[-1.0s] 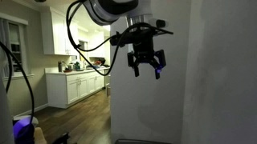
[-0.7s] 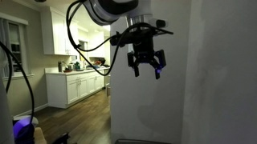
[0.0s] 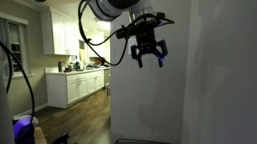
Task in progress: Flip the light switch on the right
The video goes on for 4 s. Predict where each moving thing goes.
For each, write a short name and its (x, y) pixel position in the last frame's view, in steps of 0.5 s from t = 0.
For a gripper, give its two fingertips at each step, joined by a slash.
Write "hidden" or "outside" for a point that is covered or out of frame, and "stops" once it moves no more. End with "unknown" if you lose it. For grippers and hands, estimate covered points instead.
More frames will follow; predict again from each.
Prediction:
black robot gripper: (141, 68)/(161, 67) (147, 56)/(161, 53) (149, 54)/(155, 53) (143, 51)/(144, 51) (140, 49)/(141, 49) (140, 48)/(142, 47) (140, 44)/(142, 44) (145, 43)/(146, 43) (148, 43)/(149, 42)

